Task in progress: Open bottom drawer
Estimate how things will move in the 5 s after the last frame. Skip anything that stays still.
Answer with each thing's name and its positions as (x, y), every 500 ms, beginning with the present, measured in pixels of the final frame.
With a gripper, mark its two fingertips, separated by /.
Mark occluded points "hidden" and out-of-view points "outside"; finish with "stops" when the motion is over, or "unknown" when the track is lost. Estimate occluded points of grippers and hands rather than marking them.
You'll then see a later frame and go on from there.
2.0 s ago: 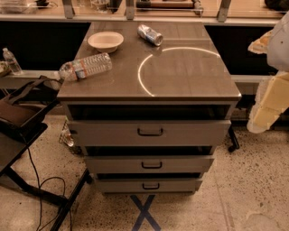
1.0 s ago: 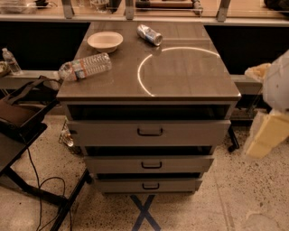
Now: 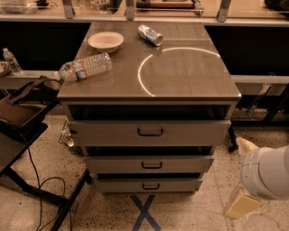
robot gripper with yellow fingers: (238, 139)/(227, 215) (232, 142)/(221, 217) (212, 151)/(205, 222) (187, 174)/(186, 229) (182, 178)/(182, 229) (178, 181)/(179, 229) (177, 182)/(178, 229) (177, 188)/(180, 229) (174, 191)/(176, 229) (168, 191)/(171, 229) (162, 192)/(165, 229)

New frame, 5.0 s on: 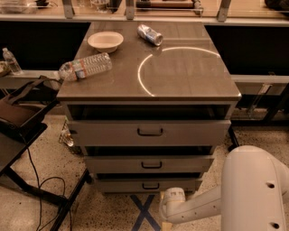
grey drawer with black handle: (149, 183) (149, 183) (149, 183) (149, 183) (149, 184) (149, 187) (149, 190) (149, 191) (149, 193) (149, 194) (149, 196)
robot gripper with yellow fingers: (162, 192)/(165, 229) (159, 191)/(161, 229) (154, 189)/(157, 227) (152, 188)/(154, 223) (151, 189)/(153, 215) (151, 194)/(153, 210) (151, 200)/(152, 206) (152, 202)/(153, 207) (153, 207)/(154, 211) (154, 211)/(156, 215) (155, 213)/(156, 217)

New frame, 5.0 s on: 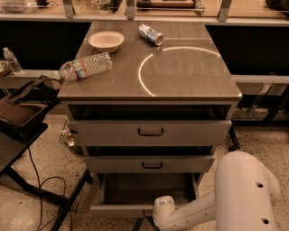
robot gripper with yellow fingers: (155, 213)/(156, 217) (155, 213)/(156, 217) (155, 213)/(156, 217) (155, 213)/(156, 217) (155, 213)/(156, 217) (156, 211)/(157, 220) (156, 210)/(158, 223) (159, 208)/(161, 225) (161, 206)/(163, 227) (167, 199)/(170, 217) (173, 192)/(176, 207)

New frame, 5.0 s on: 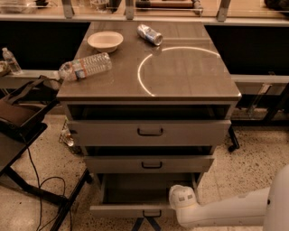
grey drawer with black handle: (149, 196) (149, 196) (149, 196) (149, 196) (149, 196) (149, 198) (149, 203) (149, 208) (149, 210) stops
robot gripper with yellow fingers: (173, 192)/(176, 207) (174, 189)/(176, 202) (175, 189)/(177, 200) (175, 189)/(177, 198) (176, 189)/(178, 197) (180, 199)/(182, 204) (186, 210)/(187, 215) (190, 219)/(192, 224) (190, 224)/(192, 229) (193, 229)/(195, 229) (193, 229)/(195, 229)

